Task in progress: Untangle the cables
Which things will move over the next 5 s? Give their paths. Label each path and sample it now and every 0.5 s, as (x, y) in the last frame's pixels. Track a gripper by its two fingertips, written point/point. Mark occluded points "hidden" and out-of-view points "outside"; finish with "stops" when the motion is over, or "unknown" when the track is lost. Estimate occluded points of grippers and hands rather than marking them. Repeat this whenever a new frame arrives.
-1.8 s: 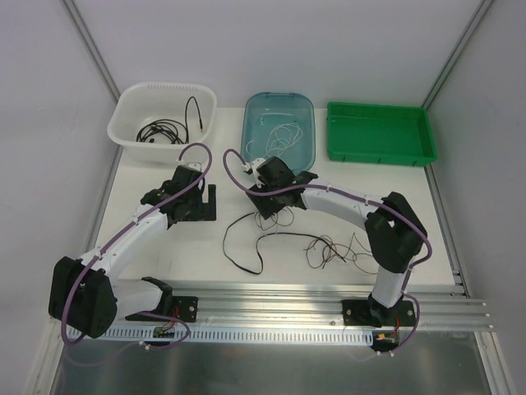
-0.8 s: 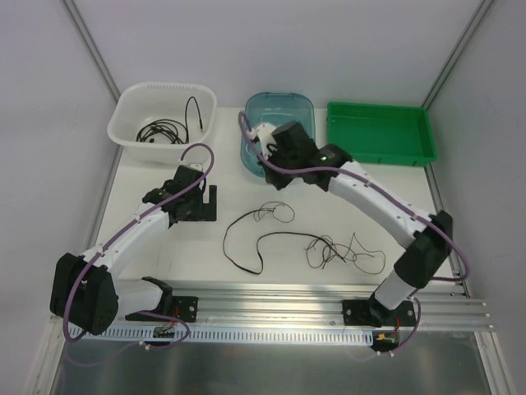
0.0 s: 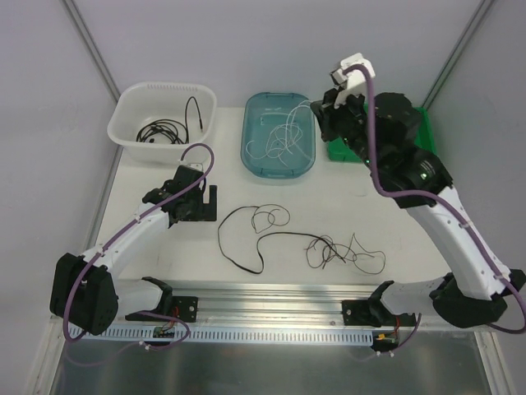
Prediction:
thin white cable: (291, 132) (279, 98) (285, 117) (294, 131) (307, 117) (305, 100) (284, 111) (274, 124) (274, 132) stops
robot's left gripper: (184, 215)/(213, 215) (184, 215)/(213, 215) (186, 216)/(214, 216) (187, 217)/(216, 218) (187, 217)/(216, 218) (187, 217)/(216, 218) (187, 217)/(216, 218) (188, 217)/(217, 218) (194, 215)/(221, 217) (221, 226)/(249, 229) (205, 251)/(232, 242)
robot's right gripper: (315, 102)/(315, 102) (299, 62)/(299, 62) (291, 80)/(291, 80) (291, 122)/(291, 122) (337, 78)/(337, 78) (327, 56)/(327, 56) (293, 61)/(293, 61) (281, 124)/(297, 122) (309, 141)/(335, 139) (319, 221)/(346, 219) (276, 227)/(298, 220)

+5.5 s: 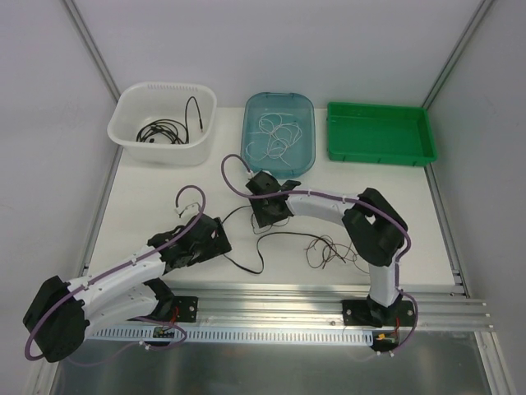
thin brown wire: (269, 218) (266, 219) (272, 219) (282, 217) (285, 216) (283, 216) (307, 174) (368, 103) (375, 116) (368, 125) (365, 126)
robot's left gripper: (204, 255)/(230, 245) (204, 254)/(230, 245) (204, 253)/(230, 243) (205, 253)/(230, 244) (206, 253)/(232, 244) (206, 253)/(232, 244) (206, 253)/(232, 244) (207, 254)/(233, 245) (210, 255)/(236, 247) (220, 249)/(246, 245) (246, 244)/(272, 249)
robot's right gripper: (262, 223)/(273, 219) (266, 220)/(266, 219) (277, 219)/(277, 219) (320, 162)/(320, 162) (298, 212)/(320, 210) (289, 224)/(300, 222) (304, 181)/(304, 181) (386, 103)/(386, 103) (394, 104)/(394, 104) (368, 110)/(387, 115) (357, 136)/(379, 142)

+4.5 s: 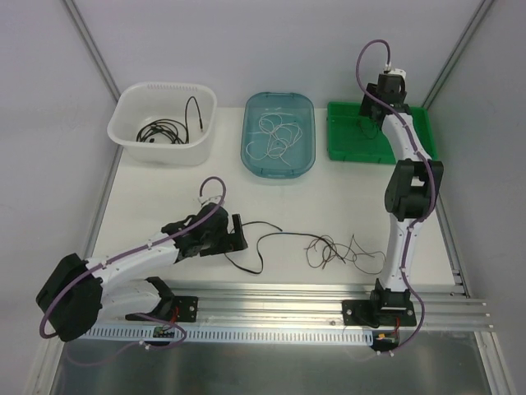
thick black cable: (273, 244) (273, 244) (273, 244) (274, 246) (276, 247) (265, 198) (187, 160) (202, 102) (165, 80) (149, 71) (156, 99)
robot's left gripper: (220, 249)/(246, 245) (246, 244)/(272, 249) (255, 249)/(279, 259) (253, 265)/(273, 275) (261, 270)/(262, 270) (254, 196)/(255, 196) (197, 127)/(198, 127) (180, 63)/(181, 63) outside (137, 27)/(138, 27) (151, 86)/(152, 85)
robot's right gripper: (368, 111)/(387, 115) (357, 136)/(379, 142) (349, 216)/(372, 220) (353, 225)/(377, 229) (348, 233)/(372, 238) (329, 247)/(350, 252) (329, 249)/(347, 254) (332, 236)/(357, 239) stops

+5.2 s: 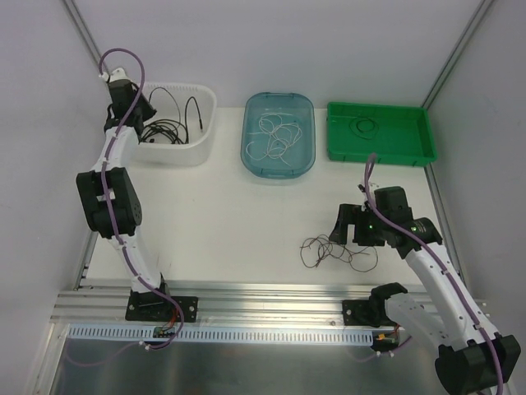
thick black cable: (160, 114) (175, 122) stops
thin brown wire: (350, 256) (350, 256) (348, 258) (328, 262) (289, 256) (283, 259) (283, 258) (303, 247) (329, 230) (299, 237) (270, 244)
thin brown wire: (320, 250) (320, 250) (317, 251) (292, 246) (272, 238) (266, 235) (265, 233) (264, 222) (257, 211) (239, 214) (220, 216)
robot's left gripper: (148, 107)/(151, 105) (147, 124)/(170, 110) (217, 231)/(241, 227) (221, 250)/(244, 246) (223, 249)/(246, 245) (233, 243)/(253, 241) (248, 240)/(249, 240) (221, 209)/(221, 209) (172, 198)/(172, 198) (154, 195)/(155, 195) (173, 206)/(173, 206)
robot's right gripper: (330, 238)/(356, 239) (331, 244)/(354, 248) (324, 251)/(342, 253) (289, 245)/(289, 245) (276, 234)/(276, 234) (273, 236)/(273, 236) (272, 236)/(272, 236) (306, 224)/(306, 223) (340, 222)/(343, 222) (326, 233)/(347, 232) (287, 231)/(306, 222)

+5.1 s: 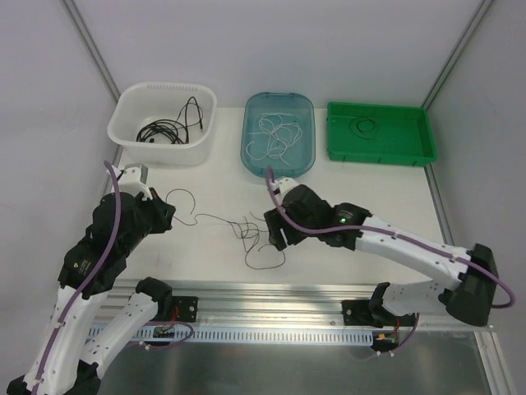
thin brown wire: (261, 246) (261, 249) (267, 245) (300, 216) (351, 178) (361, 151) (327, 187) (311, 204) (309, 208) (309, 207) (332, 209)
thin brown wire: (215, 217) (214, 217) (214, 216) (223, 208) (236, 217) (248, 203) (259, 220) (258, 227) (258, 227) (259, 226) (243, 225)
robot's left gripper: (173, 206)/(174, 206) (173, 208)/(173, 208) (171, 213)/(171, 212) (148, 218)/(148, 218) (136, 210)/(137, 210) (149, 213)/(150, 213) (188, 222)/(213, 226) (241, 218)/(260, 233) (277, 218)/(292, 237) (301, 226)/(301, 227) (244, 210)/(245, 210)
robot's right gripper: (271, 239)/(288, 228) (229, 241)/(241, 230) (235, 232)/(236, 231) (334, 175)/(334, 175) (404, 149)/(404, 149) (406, 118)/(406, 118) (332, 168)/(332, 168) (320, 184)/(320, 184) (319, 185)/(319, 185) (321, 188)/(321, 188) (353, 192)/(353, 192)

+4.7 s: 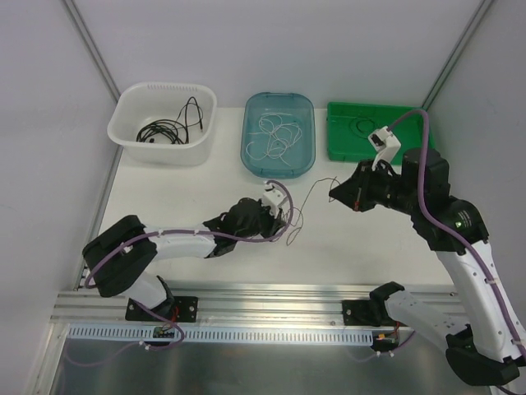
thin brown wire: (309, 207) (353, 210) (377, 206) (352, 125) (401, 114) (386, 122) (374, 128) stops
thin brown wire: (260, 225) (228, 225) (225, 226) (225, 226) (225, 226) (225, 226) (225, 226) (225, 226) (225, 226) (225, 226) (223, 232)
robot's left gripper: (285, 221)/(286, 221) (218, 213)/(219, 213) (211, 227)/(222, 223) (186, 200)/(214, 196) (170, 212)/(200, 210) (168, 210)/(198, 208) (168, 209)/(198, 208) (160, 206)/(191, 203) (139, 209)/(170, 198) stops
robot's right gripper: (332, 191)/(332, 191) (368, 187)/(368, 187) (376, 171)/(376, 171) (388, 97)/(388, 97) (400, 61)/(400, 61) (410, 53)/(410, 53) (374, 118)/(380, 121) (334, 129)/(357, 132) (241, 220)/(260, 204) (223, 239)/(236, 219) (230, 231)/(230, 231)

